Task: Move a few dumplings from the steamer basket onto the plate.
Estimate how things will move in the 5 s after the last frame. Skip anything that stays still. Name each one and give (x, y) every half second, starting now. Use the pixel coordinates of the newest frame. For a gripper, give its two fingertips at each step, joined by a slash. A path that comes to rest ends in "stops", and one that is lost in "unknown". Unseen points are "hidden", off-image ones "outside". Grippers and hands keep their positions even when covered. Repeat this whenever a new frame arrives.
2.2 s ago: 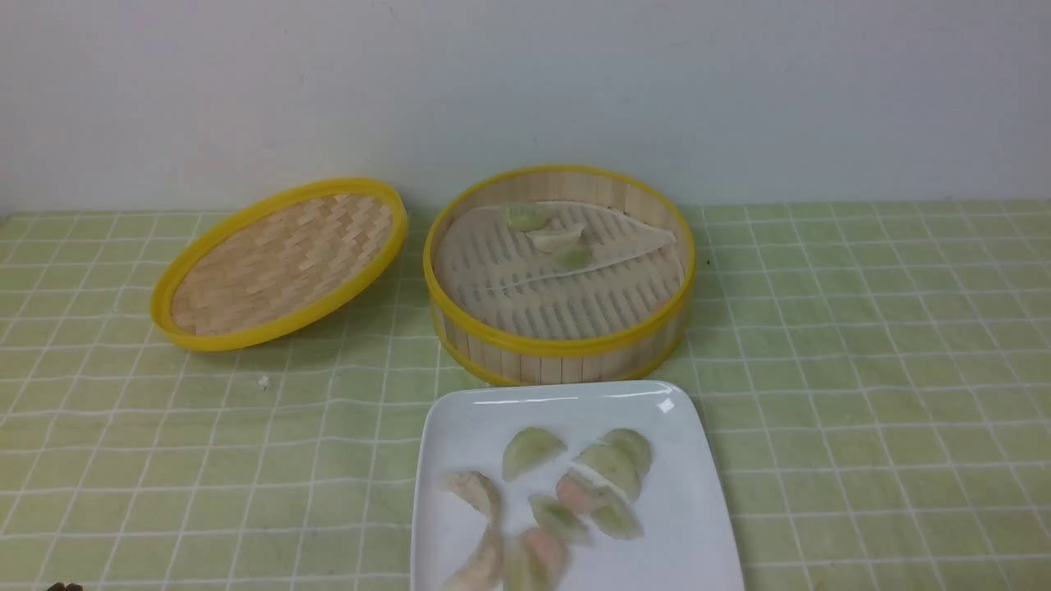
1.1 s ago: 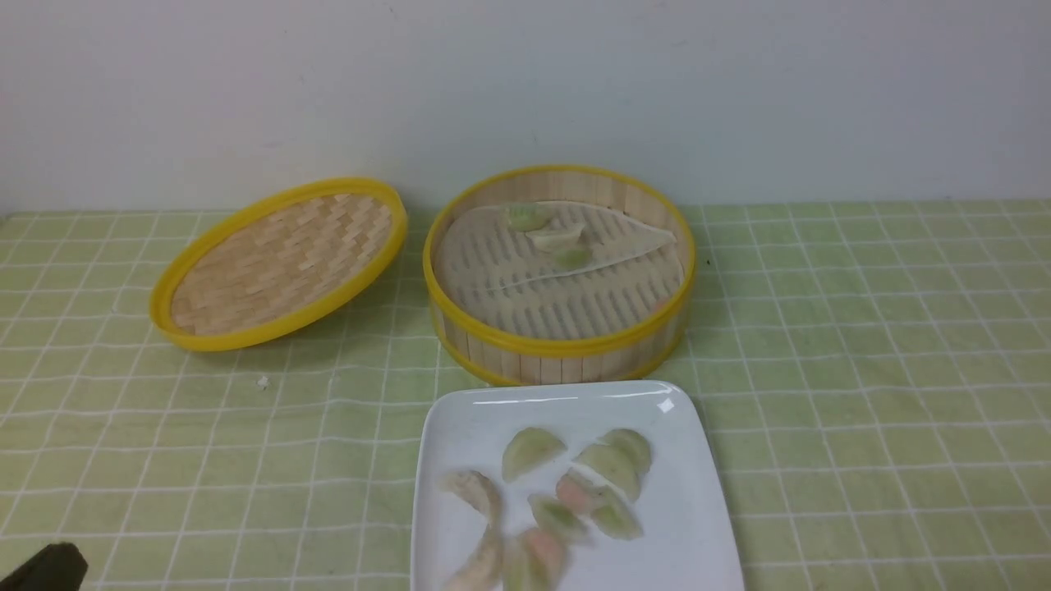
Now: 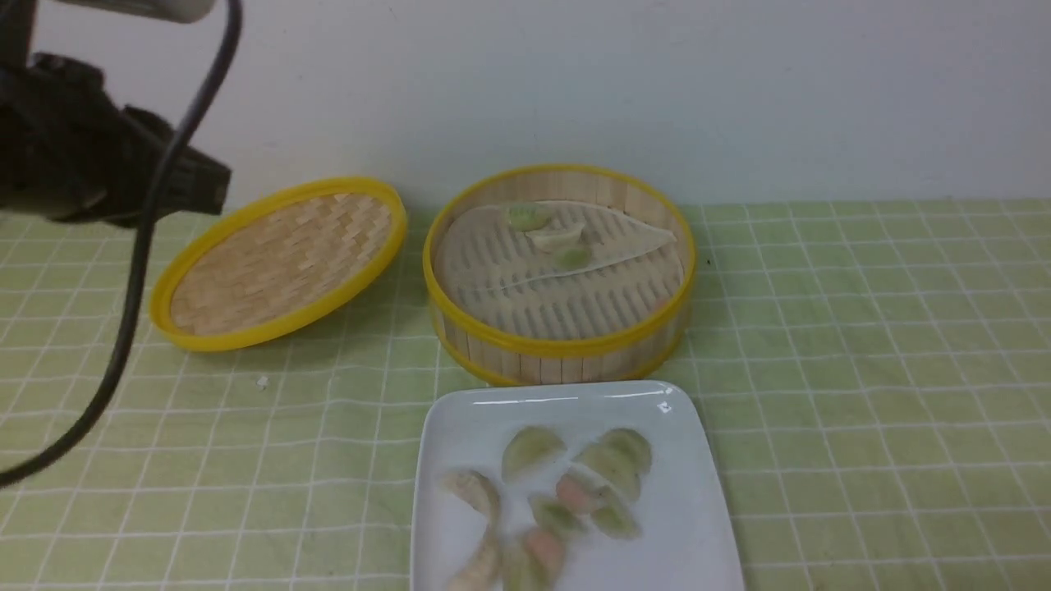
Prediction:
green dumpling: (525, 217) (525, 217) (525, 217) hidden hidden hidden (527, 2) hidden (531, 426) (537, 461) (535, 471)
white dumpling: (557, 238) (557, 238) (557, 238) (555, 240) (551, 243) (541, 251) (535, 256) hidden hidden (535, 256) (533, 256)
robot's left gripper: (223, 186)/(223, 186) (440, 96)/(440, 96) (518, 196)/(525, 202) (513, 194)/(539, 232) (524, 217)/(539, 237) (508, 99)/(528, 120) outside (524, 394)/(556, 414) (520, 400)/(554, 417) (445, 328)/(460, 334) (333, 247)/(333, 247)
robot's right gripper: outside outside outside outside outside outside outside (945, 315)/(945, 315) (846, 248)/(846, 248) (674, 164)/(676, 164) (572, 244)/(598, 228)

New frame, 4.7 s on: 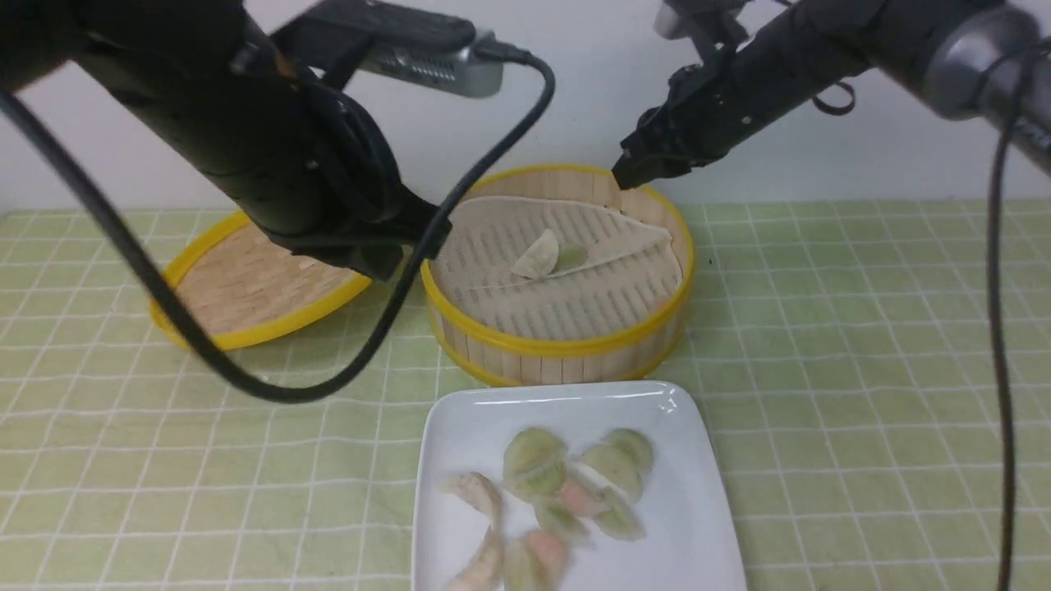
green dumpling: (565, 258) hidden hidden hidden hidden (555, 254) (562, 205) (575, 249) hidden hidden hidden
robot's left gripper: (391, 265)/(391, 266) (325, 247)/(325, 247) (323, 246)/(323, 246) (308, 241)/(308, 241) (308, 241)/(308, 241) (308, 241)/(308, 241) (308, 241)/(308, 241) (307, 241)/(307, 241) (290, 234)/(290, 234) stops
robot's right gripper: (619, 179)/(629, 175) (552, 277)/(578, 256) (552, 253)/(565, 243) (542, 219)/(567, 195) (546, 259)/(565, 231) (557, 256)/(559, 253) (584, 199)/(585, 198) (623, 184)/(624, 183) (566, 244)/(601, 215) (564, 274)/(588, 255) (585, 206)/(613, 187)

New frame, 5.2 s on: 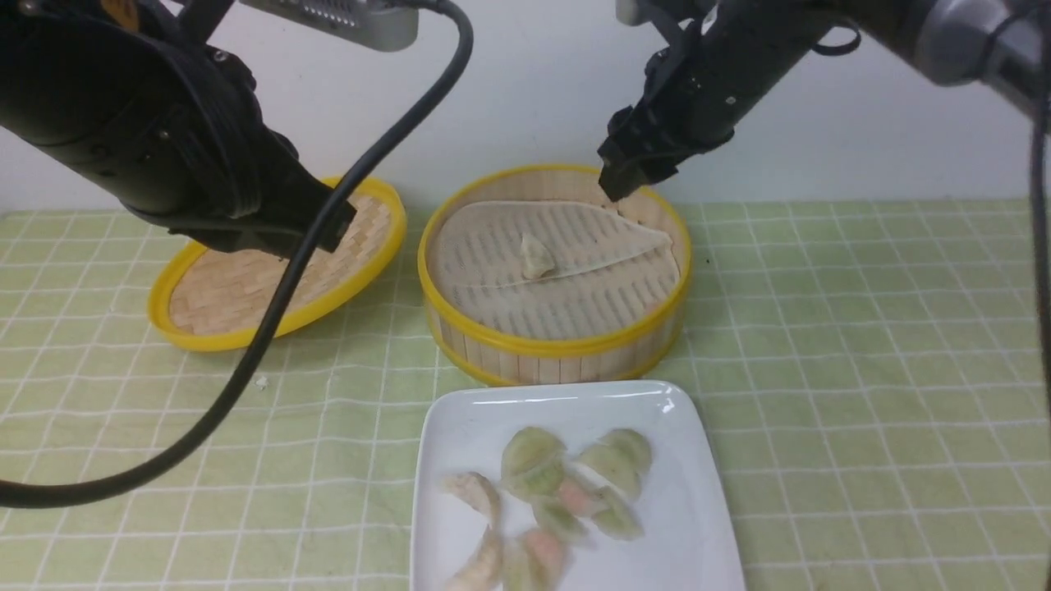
white dumpling: (537, 258) (537, 258) (537, 258) (537, 258) hidden hidden hidden hidden hidden (616, 583) (616, 581)
robot's left gripper: (298, 237)/(298, 237) (371, 297)/(371, 297) (464, 272)/(464, 272) (528, 211)/(549, 220) (513, 248)/(559, 269) (523, 244)/(548, 253) (520, 74)/(552, 83) (523, 435)/(555, 456) (580, 550)/(609, 576) (584, 529)/(616, 556) (429, 265)/(429, 265)
robot's right gripper: (611, 185)/(643, 168) (676, 527)/(709, 504) (648, 572)/(697, 536) outside outside/(737, 583) (775, 562)/(821, 499) outside outside outside outside outside

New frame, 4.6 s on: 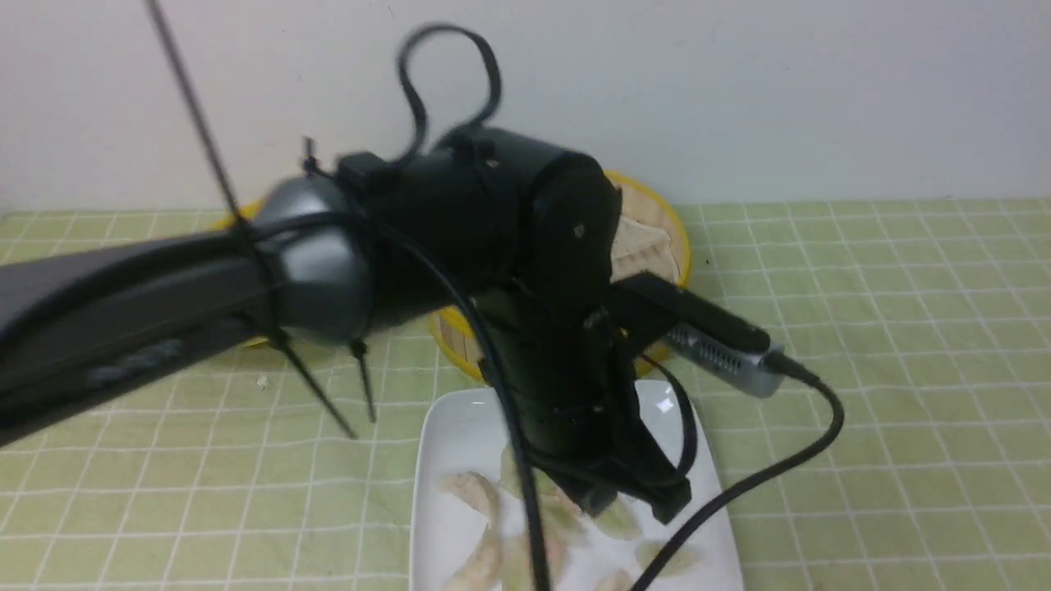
robot's left gripper: (592, 504)/(606, 515) (346, 239)/(346, 239) outside outside (28, 493)/(28, 493) outside stops

